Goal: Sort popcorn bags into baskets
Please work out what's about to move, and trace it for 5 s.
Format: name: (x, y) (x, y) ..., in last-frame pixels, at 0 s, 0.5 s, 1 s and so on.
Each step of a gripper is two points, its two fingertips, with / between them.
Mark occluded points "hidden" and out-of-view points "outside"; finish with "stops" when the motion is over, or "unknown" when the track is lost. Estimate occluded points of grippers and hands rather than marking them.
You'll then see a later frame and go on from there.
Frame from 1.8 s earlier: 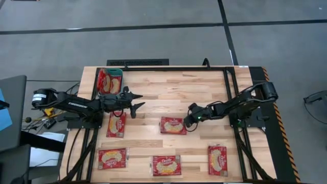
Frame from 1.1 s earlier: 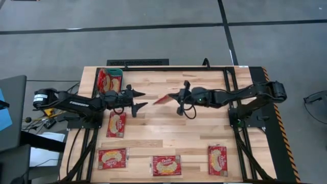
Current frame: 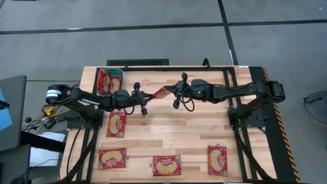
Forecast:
red popcorn bag: (161, 93) (145, 79) (114, 74) (110, 76) (111, 80) (109, 81) stops
red popcorn bag: (218, 160) (218, 160) (218, 160) (218, 160) (218, 160) (218, 160) (218, 160) (218, 160) (218, 160) (214, 158) (207, 153)
robot's left gripper: (155, 95)/(155, 96) (136, 84)/(136, 84) (109, 83)/(109, 83) (107, 84)/(107, 85) (107, 87)/(107, 88) (105, 87)/(107, 87) (104, 85)/(107, 86) (114, 81)/(117, 83) (141, 97)/(141, 101) (147, 107)/(147, 111) (149, 110)/(149, 114)
robot's right gripper: (165, 87)/(165, 87) (169, 87)/(172, 83) (171, 87)/(175, 82) (171, 88)/(175, 84) (173, 90)/(177, 86) (173, 90)/(177, 86) (173, 90)/(177, 86) (178, 101)/(182, 97) (205, 138)/(207, 133) (213, 147)/(216, 139) (212, 151)/(213, 145)

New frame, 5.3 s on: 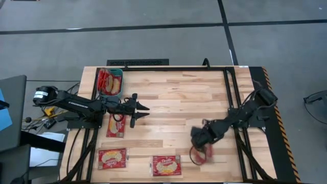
red popcorn bag: (203, 150) (187, 137) (170, 124) (162, 113) (164, 108) (164, 110) (170, 114) (171, 118) (171, 121) (165, 117) (160, 108)
robot's left gripper: (150, 109)/(150, 113) (152, 114)/(152, 120) (152, 107)/(154, 116) (159, 117)/(159, 117) (158, 108)/(158, 108) (158, 112)/(158, 112) (163, 115)/(163, 115) (161, 109)/(161, 114) (167, 109)/(164, 119) (171, 113)/(169, 119) (168, 106)/(168, 107)
robot's right gripper: (200, 138)/(201, 137) (174, 112)/(174, 112) (169, 109)/(169, 109) (168, 112)/(168, 111) (175, 116)/(180, 110) (173, 122)/(176, 114) (170, 119)/(171, 116) (177, 124)/(178, 123) (180, 125)/(180, 124) (176, 124)/(176, 124) (175, 114)/(176, 111)

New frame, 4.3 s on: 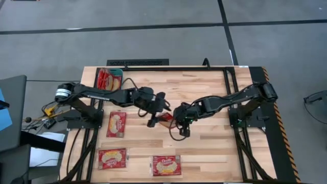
red popcorn bag: (168, 121) (162, 112) (156, 103) (152, 96) (156, 98) (156, 101) (141, 92) (123, 80) (114, 77) (111, 79) (109, 81)
robot's left gripper: (170, 111)/(168, 120) (169, 111)/(169, 112) (160, 98)/(160, 98) (146, 92)/(146, 93) (147, 93)/(147, 96) (152, 99)/(152, 103) (150, 93)/(150, 93) (122, 77)/(122, 78) (111, 80)/(111, 80) (109, 81)/(110, 81) (108, 80)/(113, 81)
robot's right gripper: (176, 124)/(176, 124) (177, 121)/(177, 120) (174, 105)/(178, 97) (164, 100)/(165, 92) (161, 98)/(161, 97) (163, 101)/(163, 100) (162, 100)/(162, 96) (162, 95)/(164, 88) stops

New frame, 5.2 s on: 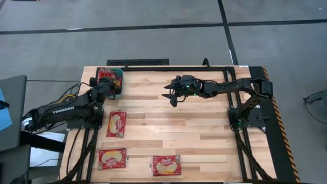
red popcorn bag: (167, 166) (167, 166) (167, 166) (167, 166) (167, 166) (167, 164) (166, 154) (164, 135) (164, 125) (165, 119) (164, 121)
robot's left gripper: (109, 76)/(114, 77) (122, 85)/(125, 88) (140, 109)/(141, 113) (143, 124)/(142, 129) (143, 120)/(143, 125) (141, 118)/(142, 123) (141, 115)/(142, 120) (147, 120)/(147, 127) (154, 119)/(154, 126) (156, 115)/(156, 115) (154, 121)/(154, 121)
robot's right gripper: (162, 95)/(164, 88) (156, 103)/(158, 97) (158, 135)/(158, 128) (175, 164)/(175, 158) (175, 159)/(175, 154) (176, 162)/(175, 155) (175, 145)/(175, 145) (174, 127)/(174, 127) (173, 121)/(173, 121) (172, 117)/(173, 114) (173, 129)/(175, 120)

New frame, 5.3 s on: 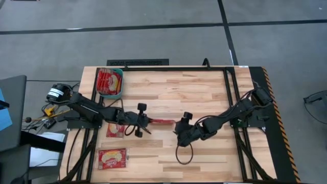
red popcorn bag: (163, 122) (161, 118) (159, 117) (159, 119) (155, 108) (126, 86) (110, 75) (111, 78) (111, 80) stops
robot's left gripper: (153, 120)/(153, 120) (153, 118)/(153, 119) (150, 116)/(150, 116) (149, 118)/(149, 119) (145, 109)/(145, 109) (114, 82)/(114, 83) (107, 81)/(107, 81) (110, 84)/(110, 84) stops
robot's right gripper: (173, 131)/(175, 123) (171, 126)/(174, 118) (169, 124)/(171, 118) (170, 121)/(170, 120) (171, 120)/(172, 118) (172, 120)/(173, 118) (171, 119)/(173, 116) (171, 119)/(172, 116) (168, 116)/(170, 113) (161, 95)/(162, 93) (160, 99)/(161, 97)

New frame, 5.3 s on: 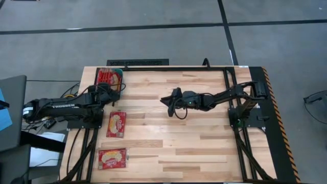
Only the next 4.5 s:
red popcorn bag: (117, 124) (117, 124) (117, 124) (122, 123) (127, 122) (132, 121) (132, 121) (131, 123) (135, 117) (143, 119)
robot's left gripper: (108, 85)/(111, 86) (112, 83)/(117, 86) (122, 101)/(125, 104) (121, 116)/(123, 120) (121, 120)/(123, 123) (139, 111)/(140, 112) (131, 107)/(133, 111) (133, 114)/(133, 116) (137, 106)/(137, 106) (142, 106)/(142, 106)
robot's right gripper: (160, 101)/(161, 99) (160, 101)/(161, 99) (160, 104)/(161, 101) (160, 104)/(161, 102) (160, 105)/(161, 102) (160, 106)/(161, 104) (156, 119)/(157, 117) (153, 122)/(154, 120) (155, 126)/(156, 124) (156, 122)/(159, 117)

